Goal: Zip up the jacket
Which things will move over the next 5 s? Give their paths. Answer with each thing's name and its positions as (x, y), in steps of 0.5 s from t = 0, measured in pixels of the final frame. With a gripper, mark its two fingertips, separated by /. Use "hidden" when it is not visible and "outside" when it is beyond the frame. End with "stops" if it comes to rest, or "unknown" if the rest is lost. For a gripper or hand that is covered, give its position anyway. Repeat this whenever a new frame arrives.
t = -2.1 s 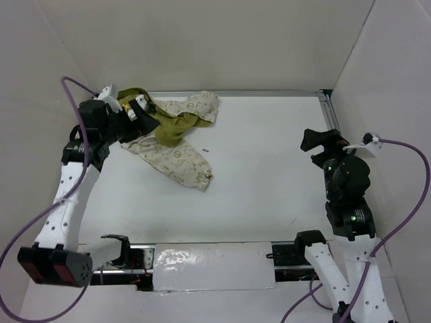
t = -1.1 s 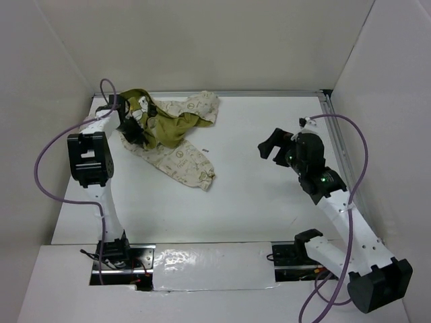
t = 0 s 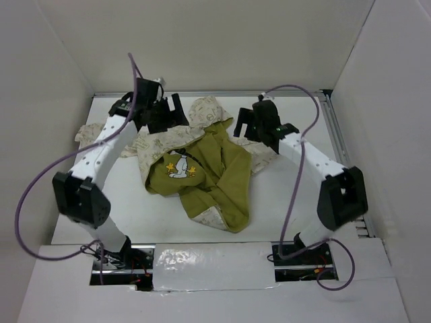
cream patterned hooded jacket with olive lining: (195, 160) (195, 160) (195, 160) (201, 162) (219, 165) (227, 165) (217, 161) (216, 159) (213, 159) (198, 158) (187, 162)
robot's left gripper: (168, 130)/(188, 124) (181, 119)/(197, 123) (195, 129)/(195, 129) (197, 95)/(197, 95) (196, 84)/(196, 84) (206, 59)/(206, 59) (178, 112)/(194, 104) (149, 143)/(166, 133) (161, 162)/(165, 159) (119, 126)/(119, 126) (107, 132)/(124, 117)
robot's right gripper: (236, 132)/(257, 136) (221, 131)/(240, 133) (219, 136)/(229, 138) (241, 100)/(241, 100) (281, 75)/(281, 75) (271, 46)/(271, 46) (246, 95)/(266, 97) (259, 142)/(279, 149) (241, 169)/(262, 175) (244, 181)/(264, 188) (246, 180)/(267, 186)

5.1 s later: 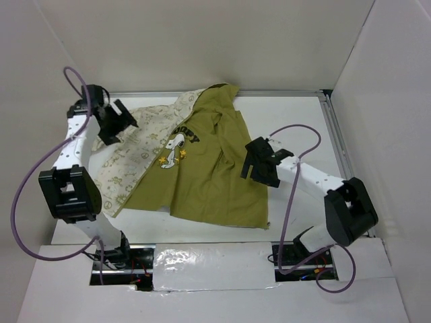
cream patterned hooded jacket with olive lining: (185, 163) (182, 163) (177, 161) (173, 159) (171, 158) (173, 158) (185, 157) (192, 155) stops
robot's left gripper: (120, 139)/(137, 126) (146, 160)/(163, 148) (146, 159)/(162, 147) (125, 162)/(137, 145) (131, 161)/(144, 145) (141, 155)/(154, 142) (141, 141)/(155, 129) (153, 128)/(167, 118) (155, 126)/(169, 117) (150, 133)/(163, 123) (145, 134)/(159, 124)
robot's right gripper: (247, 178)/(268, 184) (258, 195)/(270, 199) (274, 179)/(274, 179) (157, 179)/(160, 177) (222, 157)/(244, 158) (238, 174)/(252, 176) (295, 163)/(295, 163) (280, 121)/(299, 132) (225, 129)/(241, 138) (203, 107)/(219, 115) (207, 124)/(227, 128)

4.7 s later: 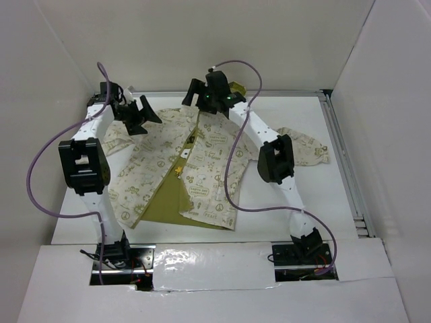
cream patterned hooded jacket with olive lining: (193, 155) (193, 155) (195, 155) (204, 153) (224, 149) (234, 149) (235, 149) (233, 149) (232, 152) stops
robot's left gripper: (147, 132)/(161, 122) (147, 149)/(161, 138) (154, 175)/(170, 162) (185, 172)/(201, 161) (202, 170)/(219, 163) (190, 181)/(208, 175) (208, 171)/(225, 166) (201, 164)/(218, 158) (197, 162)/(214, 156) (193, 164)/(210, 158) (191, 174)/(209, 170)
robot's right gripper: (184, 104)/(202, 109) (223, 132)/(244, 137) (229, 171)/(246, 174) (253, 162)/(253, 162) (279, 128)/(298, 137) (260, 172)/(281, 179) (265, 171)/(283, 181) (267, 173)/(267, 173) (239, 197)/(239, 197) (225, 227)/(246, 217) (239, 196)/(262, 199)

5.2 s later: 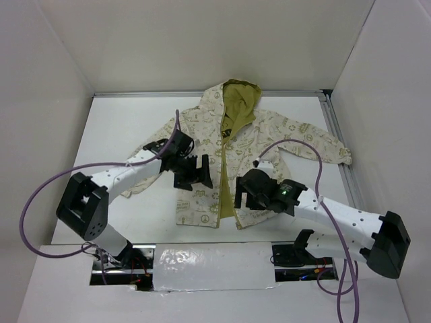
robot's left gripper: (192, 189)/(212, 186) (186, 216)/(207, 213) (184, 217)/(205, 214) (183, 214)/(204, 211) (184, 210)/(205, 206) (185, 211)/(205, 207) (183, 216)/(203, 212) (181, 220)/(201, 216) stops
robot's right gripper: (237, 202)/(259, 203) (237, 230)/(258, 227) (245, 220)/(264, 226) (244, 199)/(244, 199) (256, 221)/(258, 222) (245, 213)/(262, 218) (246, 223)/(248, 222) (231, 233)/(238, 230) (231, 220)/(245, 216) (230, 225)/(243, 220) (232, 221)/(232, 220)

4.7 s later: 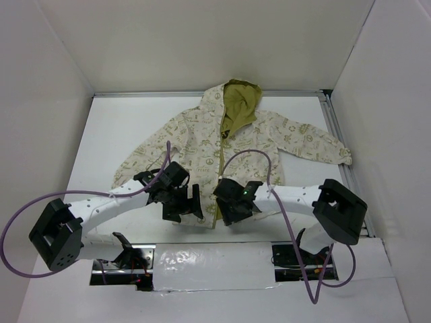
robot's left gripper: (181, 220)/(202, 217) (181, 220)/(202, 216) (183, 219)/(203, 215) (179, 221)/(200, 216) (170, 226)/(191, 220) (168, 226)/(189, 219) (168, 226)/(189, 219) (168, 226)/(189, 219) (170, 225)/(190, 218) (174, 224)/(194, 219) (173, 225)/(193, 220)
robot's right gripper: (227, 223)/(239, 218) (236, 230)/(236, 230) (233, 233)/(243, 228) (221, 228)/(228, 223) (219, 230)/(225, 226) (219, 231)/(223, 228) (223, 229)/(226, 227) (224, 226)/(224, 226) (220, 224)/(229, 220) (228, 232)/(240, 228) (227, 232)/(234, 230)

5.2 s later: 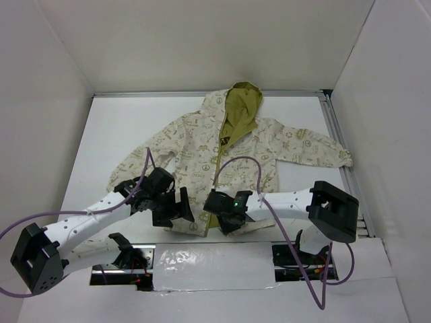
robot's left gripper: (173, 225)/(193, 220) (180, 222)/(201, 220) (189, 229)/(207, 230) (189, 231)/(204, 231) (200, 230)/(202, 230) (208, 221)/(208, 221) (208, 194)/(208, 194) (207, 183)/(207, 183) (208, 181)/(208, 181) stops
robot's right gripper: (227, 231)/(227, 231) (226, 210)/(226, 210) (232, 212)/(232, 212) (233, 212)/(233, 212) (234, 213)/(234, 213) (235, 212)/(235, 212) (225, 193)/(225, 193) (223, 191)/(223, 191) (223, 188)/(223, 188) (225, 186)/(225, 186) (225, 184)/(225, 184)

